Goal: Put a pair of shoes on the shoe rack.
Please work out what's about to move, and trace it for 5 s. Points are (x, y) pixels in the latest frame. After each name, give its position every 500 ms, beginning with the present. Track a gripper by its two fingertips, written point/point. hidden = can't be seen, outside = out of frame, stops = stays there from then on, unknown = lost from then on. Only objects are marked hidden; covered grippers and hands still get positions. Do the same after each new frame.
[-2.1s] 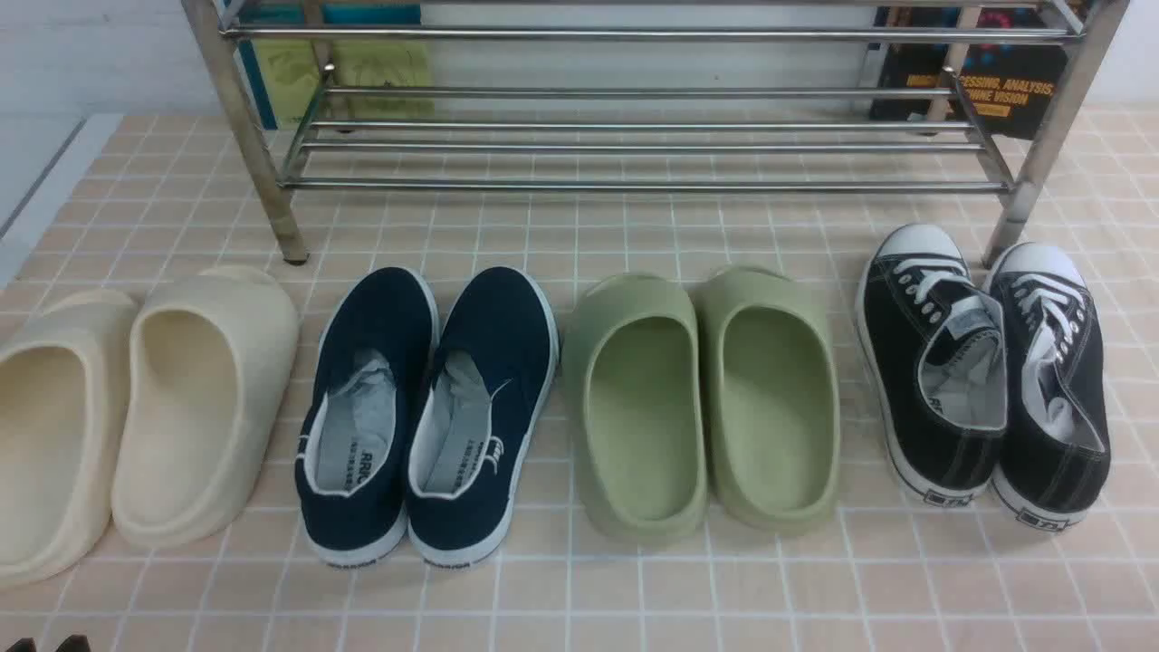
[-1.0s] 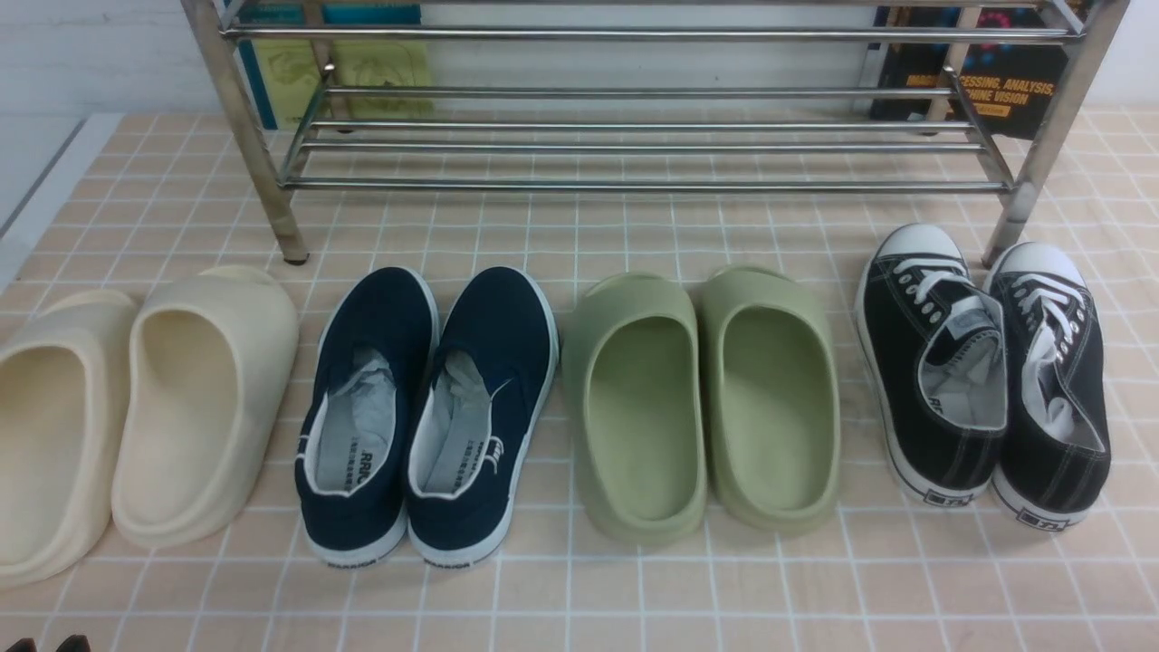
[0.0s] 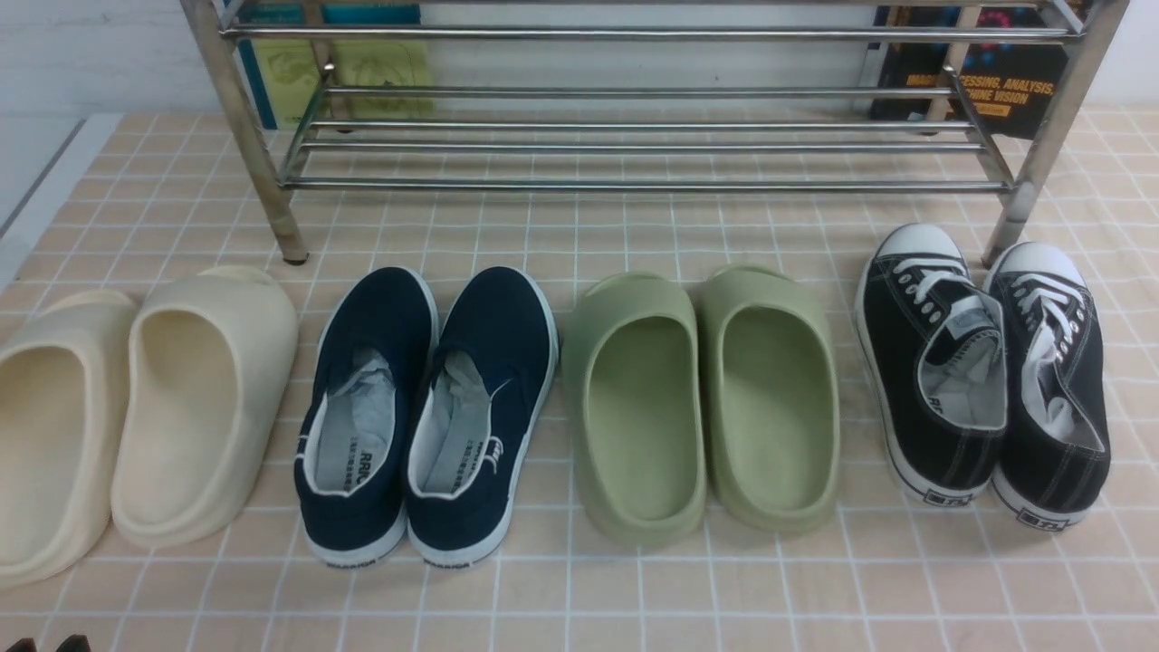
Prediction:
black lace-up sneaker: (933, 364) (933, 364) (933, 364) (900, 293) (868, 222) (838, 160) (814, 139) (813, 136) (799, 129) stops
robot's right gripper: outside outside (1010, 338)/(1055, 329) (892, 401)/(926, 396) (920, 329)/(923, 329) (803, 181)/(805, 180) (761, 147)/(786, 140) (764, 137)/(798, 128) (768, 139)/(769, 138) (741, 128)/(784, 115) (950, 69)/(1033, 50)

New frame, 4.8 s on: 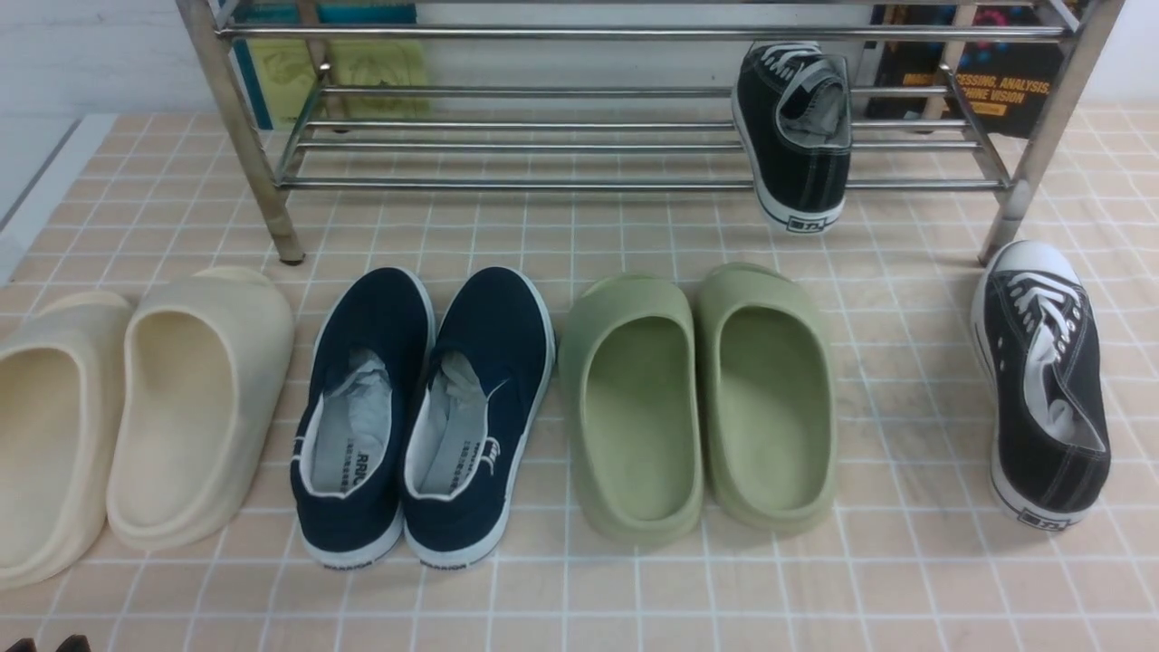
black lace-up sneaker: (1045, 386) (1045, 386) (1059, 388) (1018, 252) (971, 177) (920, 143) stops
robot's right gripper: outside (982, 348)/(1059, 340) (1009, 391)/(1016, 390) (1038, 249)/(1045, 248) (918, 147)/(924, 146) (885, 144)/(895, 143) (912, 39)/(968, 28) outside outside outside outside

